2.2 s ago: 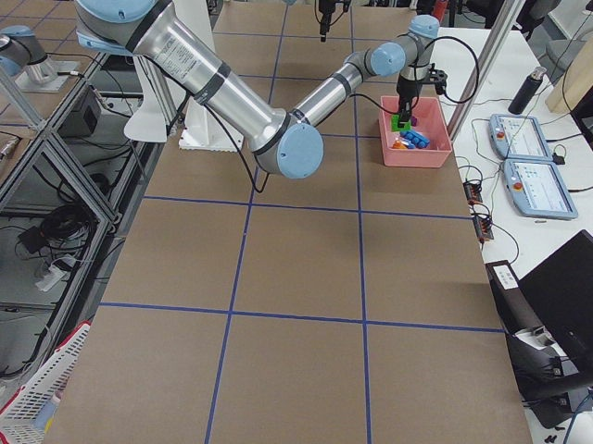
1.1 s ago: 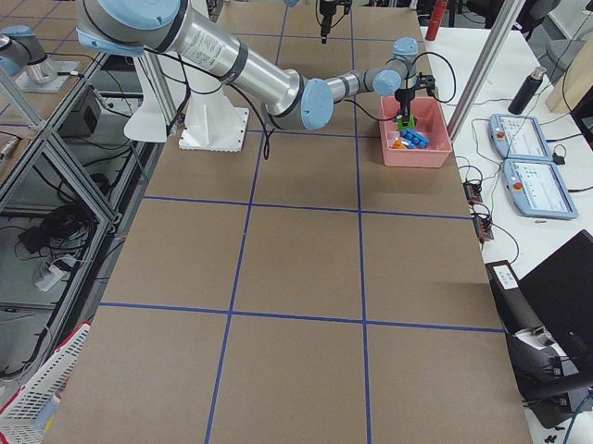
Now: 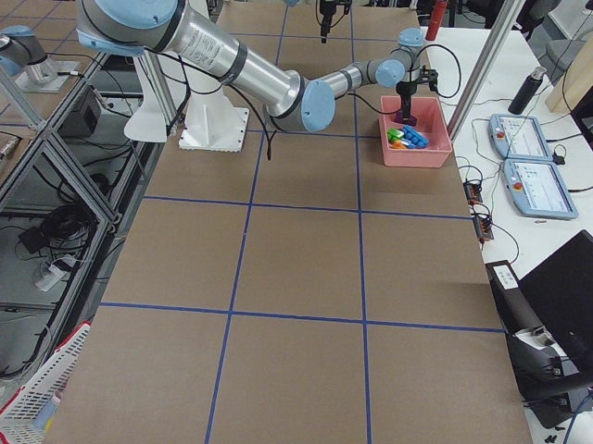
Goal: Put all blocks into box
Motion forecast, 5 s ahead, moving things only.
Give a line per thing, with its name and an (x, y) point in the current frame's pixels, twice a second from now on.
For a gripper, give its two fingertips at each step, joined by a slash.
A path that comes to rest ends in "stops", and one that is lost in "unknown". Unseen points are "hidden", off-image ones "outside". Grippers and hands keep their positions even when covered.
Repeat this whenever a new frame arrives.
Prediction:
robot's left gripper: (327, 32)/(323, 41) (330, 15)/(325, 25) outside outside outside stops
robot's right gripper: (403, 108)/(405, 123) (398, 128)/(401, 145) (384, 172)/(391, 193) (356, 218)/(364, 243) (325, 255)/(331, 286) (294, 286)/(295, 320) (297, 285)/(297, 319) stops

